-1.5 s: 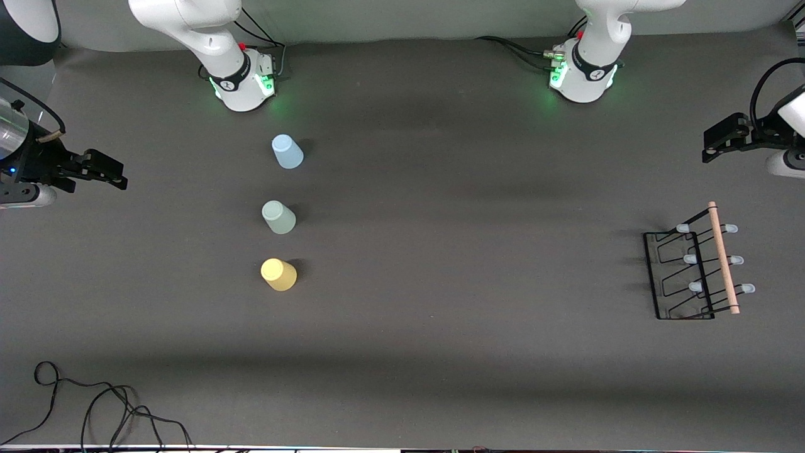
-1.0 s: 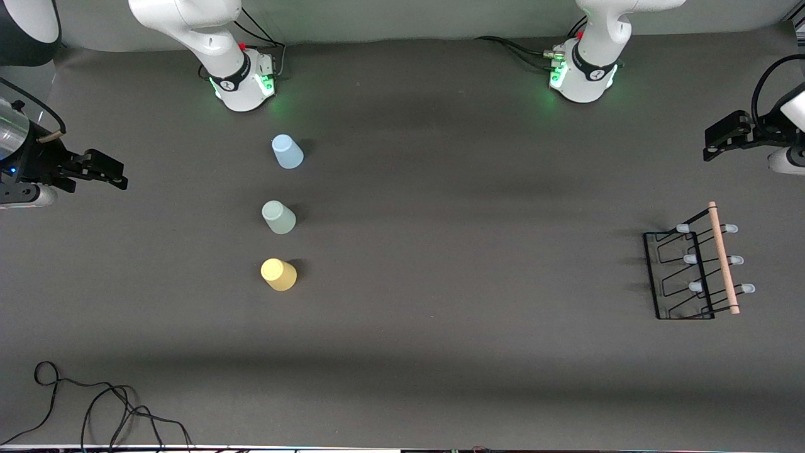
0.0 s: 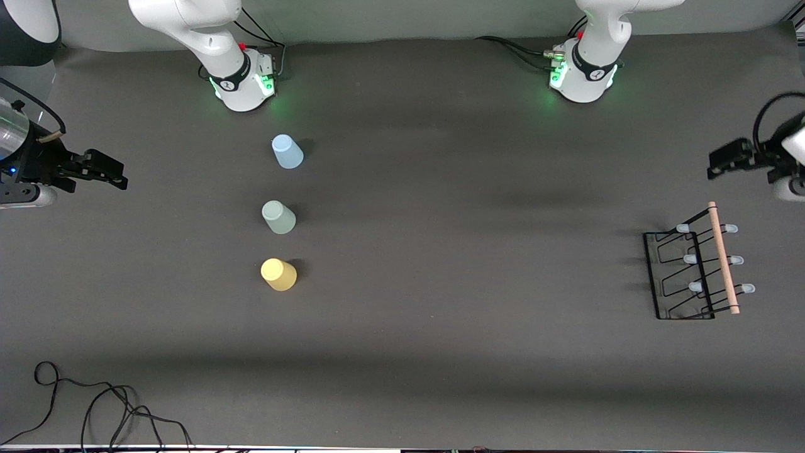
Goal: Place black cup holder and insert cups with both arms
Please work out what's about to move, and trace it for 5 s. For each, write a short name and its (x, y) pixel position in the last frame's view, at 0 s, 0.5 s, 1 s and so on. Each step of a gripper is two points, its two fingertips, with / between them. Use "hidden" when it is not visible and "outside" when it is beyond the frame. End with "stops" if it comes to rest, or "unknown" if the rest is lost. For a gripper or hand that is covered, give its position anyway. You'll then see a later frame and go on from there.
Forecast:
black wire cup holder with wooden handle: (697, 267) (697, 267) (697, 267) (697, 267) (692, 263) (640, 257) (521, 237) (467, 213) (431, 211) (404, 210) (391, 205)
robot's left gripper: (712, 176)/(768, 179) (720, 219)/(769, 218) (699, 236)/(742, 237) (695, 238)/(720, 239) (705, 236)/(713, 237) (643, 223)/(651, 223) (525, 199)/(532, 198) (457, 166)/(464, 165) (419, 178)/(425, 178) (391, 175)/(397, 175) (377, 178)/(398, 178)

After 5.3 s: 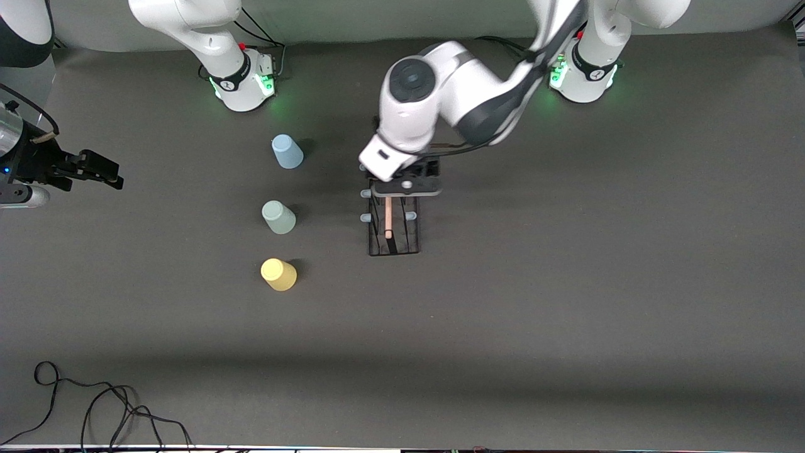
pale green cup: (279, 216) (279, 216) (279, 216) (279, 216) (279, 216) (279, 216) (279, 216) (273, 211) (297, 188) (344, 167) (363, 165)
robot's left gripper: (381, 181)/(420, 180) (493, 195)/(538, 188) (640, 210)/(688, 203) (696, 188)/(750, 185) (689, 176)/(741, 175) (685, 172)/(736, 171) (684, 171)/(736, 170) (682, 171)/(733, 170) stops
robot's right gripper: (73, 186)/(120, 185) (112, 179)/(157, 180) (169, 195)/(209, 197) (213, 208)/(247, 209) (249, 217)/(281, 220) (260, 217)/(290, 221) (262, 215)/(290, 218) (259, 210)/(282, 213) (282, 183)/(306, 187) (332, 157)/(356, 163) (347, 156)/(370, 162)

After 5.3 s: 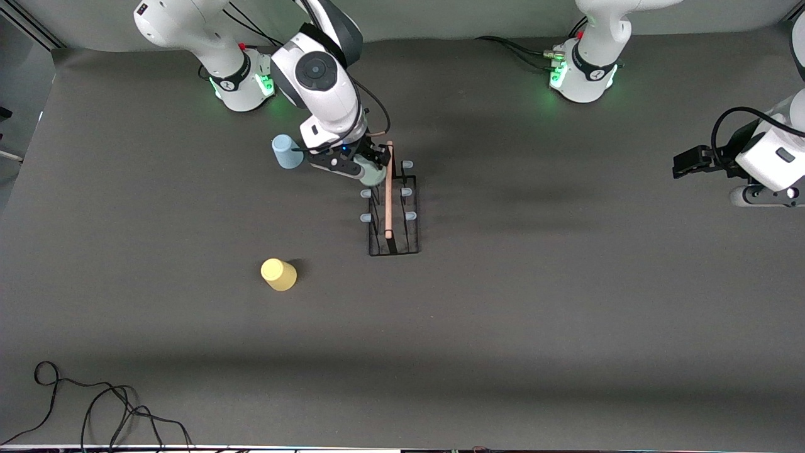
yellow cup: (279, 274) (279, 274) (279, 274) (280, 275) (281, 275) (283, 275) (300, 261) (328, 237) (357, 213) (365, 212) (371, 213)
robot's right gripper: (353, 159)/(379, 166) (339, 168)/(373, 177) (279, 218)/(314, 224) (248, 260)/(282, 265) (260, 265)/(291, 270) (265, 269)/(289, 272) (269, 254)/(291, 257) (326, 211)/(348, 217) (344, 200)/(366, 208) (350, 199)/(372, 207) (358, 201)/(380, 209)

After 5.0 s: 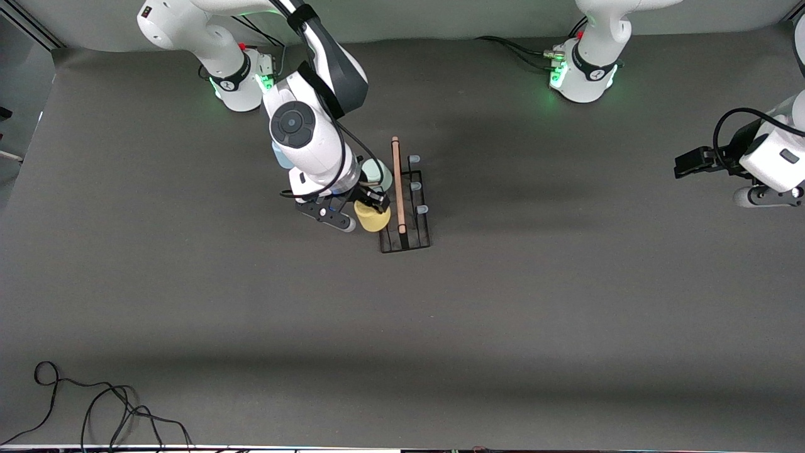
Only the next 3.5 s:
robot's left gripper: (679, 173)/(728, 170) (678, 172)/(728, 169) (678, 172)/(728, 169) (678, 172)/(728, 169) (678, 172)/(728, 169) (679, 175)/(729, 172) (688, 187)/(740, 184) (689, 182)/(742, 181)
robot's right gripper: (358, 201)/(380, 209) (350, 200)/(383, 213) (268, 192)/(307, 205) (150, 179)/(193, 187) (117, 181)/(162, 189) (100, 183)/(146, 189) (84, 181)/(131, 182) (88, 181)/(135, 182)

